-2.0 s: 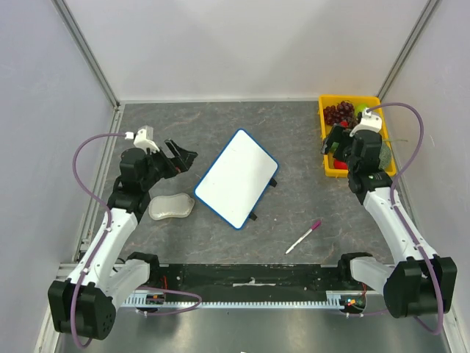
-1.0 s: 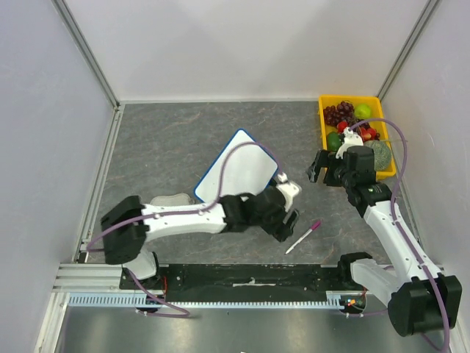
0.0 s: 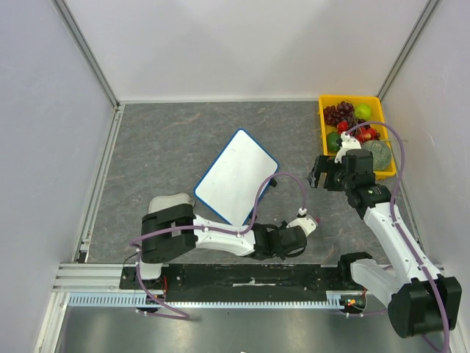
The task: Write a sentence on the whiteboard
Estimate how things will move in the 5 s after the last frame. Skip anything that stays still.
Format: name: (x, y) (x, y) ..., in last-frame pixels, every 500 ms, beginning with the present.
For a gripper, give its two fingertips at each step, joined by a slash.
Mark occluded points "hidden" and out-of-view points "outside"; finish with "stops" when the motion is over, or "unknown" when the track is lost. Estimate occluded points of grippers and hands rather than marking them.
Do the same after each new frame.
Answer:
white marker with magenta cap: (303, 236) (279, 212) (260, 219) (259, 220) (261, 226) (255, 203) (281, 167) (294, 156) (297, 153) (290, 152) (276, 162)
robot's left gripper: (286, 243)/(286, 243) (259, 219)/(259, 219) (234, 230)/(234, 230) (233, 230)/(233, 230) (229, 228)/(231, 231) (205, 186)/(228, 206) (257, 179)/(275, 191) (298, 184)/(306, 190) (304, 186)/(304, 186) (290, 185)/(290, 185) (260, 180)/(271, 192)
robot's right gripper: (309, 177)/(332, 178) (291, 174)/(309, 168) (267, 190)/(269, 175) (249, 223)/(246, 209) (242, 234)/(242, 233) (236, 195)/(236, 194) (272, 155)/(272, 155) (285, 149)/(285, 149) (287, 144)/(290, 145) (282, 146)/(285, 147) (261, 153)/(261, 153)

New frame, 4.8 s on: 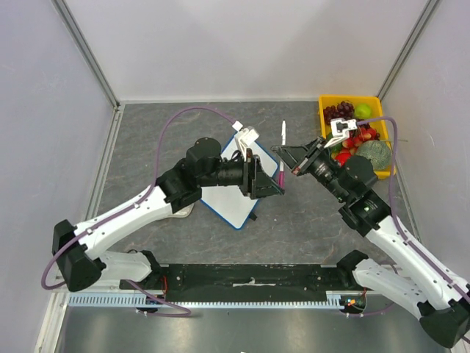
white marker with magenta cap: (283, 154) (268, 171) (262, 184) (266, 192) (269, 197) (264, 193) (264, 183) (261, 165) (263, 158) (265, 162) (263, 165)
robot's left gripper: (278, 184)/(284, 191) (237, 161)/(249, 184) (242, 170)/(245, 197) (248, 172)/(248, 190) (249, 185)/(249, 185) (238, 191)/(238, 191) (243, 196)/(243, 196) (242, 179)/(242, 179) (249, 183)/(249, 183) (248, 188)/(248, 188) (245, 191)/(245, 191)
robot's right gripper: (275, 146)/(275, 146) (253, 165)/(253, 165) (252, 186)/(252, 186) (253, 192)/(253, 192) (254, 195)/(257, 193) (259, 179)/(274, 169) (286, 149)/(307, 139) (267, 165)/(273, 149) (252, 179)/(251, 170) (251, 178)/(251, 173) (251, 178)/(251, 175)

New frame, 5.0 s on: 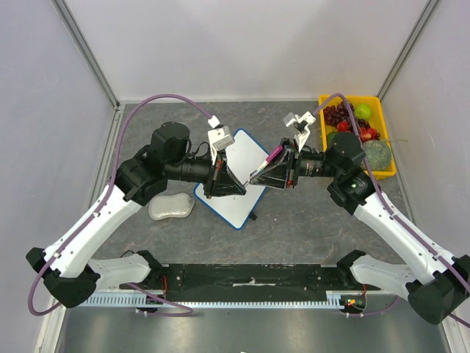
white marker with magenta cap: (263, 165) (264, 168) (266, 166) (278, 161) (295, 159) (297, 160) (300, 161) (301, 162) stops
blue-framed whiteboard: (236, 179) (236, 179) (236, 179) (236, 179) (236, 178) (234, 176) (233, 174) (232, 170) (233, 165) stops
robot's left gripper: (245, 191)/(245, 191) (245, 193)/(245, 193) (244, 190)/(248, 199) (238, 199)/(248, 208) (268, 224)/(274, 229) (261, 222)/(261, 222) (233, 224)/(233, 224) (216, 217)/(216, 217) (216, 204)/(217, 204) (210, 216)/(225, 215) (220, 203)/(232, 202)
robot's right gripper: (251, 179)/(251, 175) (251, 179)/(251, 177) (251, 178)/(251, 177) (277, 158)/(278, 157) (293, 157)/(295, 156) (296, 157)/(298, 156) (295, 161)/(297, 161) (294, 162)/(295, 162) (293, 164)/(295, 163) stops

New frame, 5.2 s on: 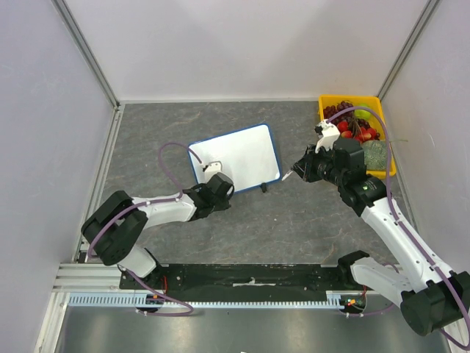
white marker with magenta cap: (299, 165) (300, 165) (298, 166) (298, 167) (295, 184) (296, 199) (295, 197) (294, 195) (289, 189) (276, 185) (263, 184)
blue-framed whiteboard: (235, 161) (239, 179) (243, 197) stops
robot's left gripper: (223, 202)/(226, 201) (222, 218)/(225, 218) (225, 239)/(228, 239) (220, 248)/(237, 248) (216, 254)/(234, 257) (220, 247)/(236, 250) (224, 240)/(242, 248) (228, 206)/(246, 210) (192, 178)/(207, 176) (185, 191)/(196, 185) (188, 198)/(197, 194)
robot's right gripper: (292, 166)/(294, 166) (293, 166)/(295, 165) (292, 167)/(294, 166) (291, 168)/(293, 167) (291, 182)/(292, 182) (291, 198)/(292, 198) (292, 197)/(293, 197) (290, 195)/(291, 195) (287, 186)/(288, 186) (267, 187)/(269, 186) (256, 184)/(258, 183)

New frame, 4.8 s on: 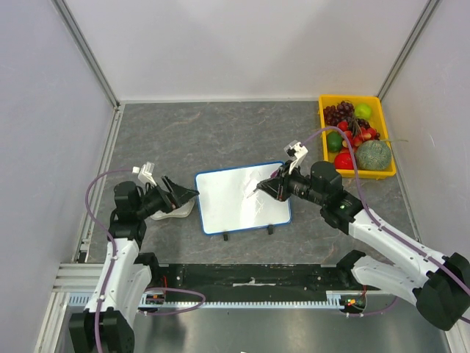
white marker with magenta cap: (264, 184) (259, 185) (255, 185) (254, 186) (254, 186) (255, 185) (255, 184) (256, 184) (256, 184) (252, 186) (242, 183)
robot's left gripper: (187, 197)/(197, 192) (190, 198)/(198, 194) (202, 196)/(208, 195) (211, 202)/(214, 202) (214, 206)/(214, 206) (219, 208)/(219, 208) (208, 212)/(216, 214) (208, 211)/(216, 211) (211, 208)/(214, 208) stops
robot's right gripper: (258, 184)/(260, 183) (252, 185)/(253, 184) (249, 185)/(251, 184) (249, 186)/(250, 185) (248, 186)/(250, 185) (250, 185)/(251, 184) (250, 184)/(251, 183) (250, 185)/(251, 184) (251, 184)/(252, 183) (247, 188)/(248, 186) (234, 188)/(236, 187)

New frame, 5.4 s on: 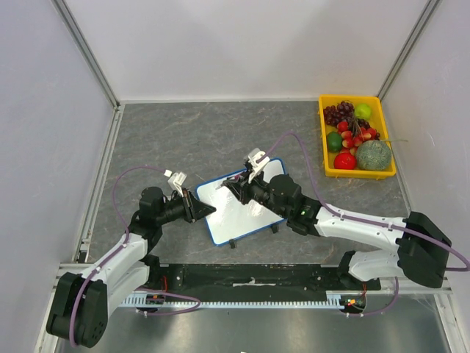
robot's right gripper: (225, 180)/(227, 179) (222, 177)/(224, 176) (222, 178)/(224, 177) (223, 185)/(225, 183) (225, 190)/(226, 189) (226, 178)/(228, 177) (226, 178)/(228, 177) (224, 181)/(226, 180) (222, 184)/(224, 183) (227, 186)/(229, 184) (233, 184)/(235, 183)

